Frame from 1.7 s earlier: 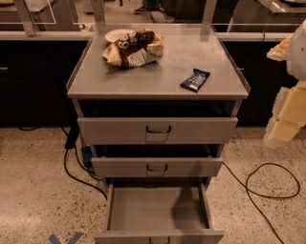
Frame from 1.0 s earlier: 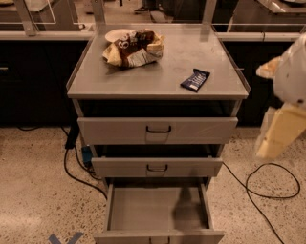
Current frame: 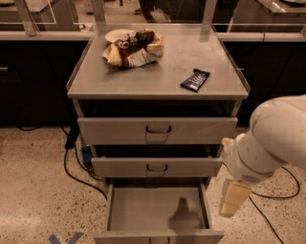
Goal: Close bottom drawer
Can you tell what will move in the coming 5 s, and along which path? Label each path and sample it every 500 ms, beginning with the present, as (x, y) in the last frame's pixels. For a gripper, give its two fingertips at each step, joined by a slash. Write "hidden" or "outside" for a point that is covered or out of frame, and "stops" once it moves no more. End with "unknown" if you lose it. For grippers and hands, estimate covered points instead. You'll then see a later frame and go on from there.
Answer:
robot gripper with tan fingers: (223, 141)/(225, 214) (224, 156)/(224, 225) (225, 172)/(224, 236) (213, 179)/(214, 241) (199, 188)/(202, 242) (199, 198)/(201, 242) (198, 209)/(200, 242) (197, 212)/(199, 242) (196, 220)/(197, 242) (195, 230)/(195, 238) (195, 234)/(195, 237)

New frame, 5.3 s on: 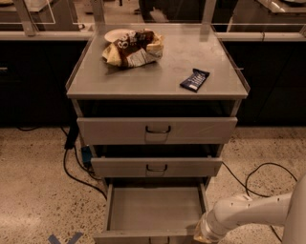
grey drawer with black handle: (158, 213) (158, 213) (158, 213) (158, 213) (158, 213) (158, 212) (158, 207) (157, 203) (157, 203) (158, 200) (158, 198)
robot gripper with tan fingers: (195, 234)/(195, 238) (195, 237)/(195, 240) (195, 239)/(195, 242) (195, 241)/(195, 242) (195, 242)/(195, 242) (190, 239)/(190, 242) (185, 234)/(185, 238) (182, 232)/(182, 235) (181, 232)/(181, 235) (175, 230)/(175, 233) (172, 226)/(172, 229)

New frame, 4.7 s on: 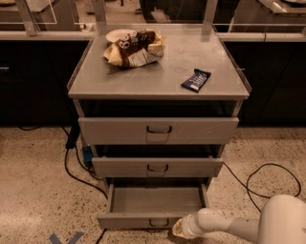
grey drawer with black handle: (158, 199) (158, 197) (158, 195) (157, 190) (157, 184) (157, 182) (157, 182) (157, 180) (157, 176) stops
robot gripper with tan fingers: (173, 229)/(173, 232) (172, 224)/(172, 227) (171, 219)/(171, 223) (170, 214)/(170, 217) (171, 208)/(171, 211) (173, 205)/(173, 208) (167, 205)/(167, 209) (161, 204)/(161, 207) (162, 200)/(162, 204) (164, 198)/(164, 201) (163, 196)/(163, 200)

